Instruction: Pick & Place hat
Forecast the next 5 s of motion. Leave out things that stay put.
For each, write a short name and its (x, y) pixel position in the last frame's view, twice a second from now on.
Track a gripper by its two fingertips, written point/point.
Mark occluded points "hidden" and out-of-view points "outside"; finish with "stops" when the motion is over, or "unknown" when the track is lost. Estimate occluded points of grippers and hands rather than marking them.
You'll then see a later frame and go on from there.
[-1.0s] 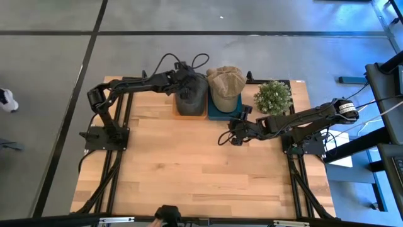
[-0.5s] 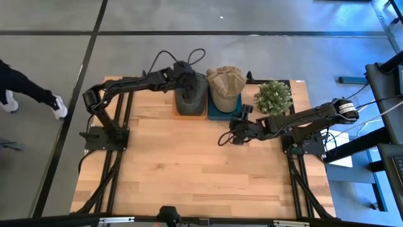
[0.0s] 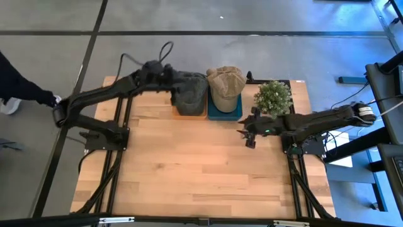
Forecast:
robot's left gripper: (188, 80)/(190, 87) (175, 112)/(175, 120) (166, 117)/(165, 124) (163, 117)/(162, 124) (158, 113)/(157, 120) stops
robot's right gripper: (237, 130)/(238, 123) (244, 141)/(243, 134) (246, 142)/(245, 136) (247, 142)/(246, 135) (251, 141)/(250, 134) (253, 136)/(252, 129) stops

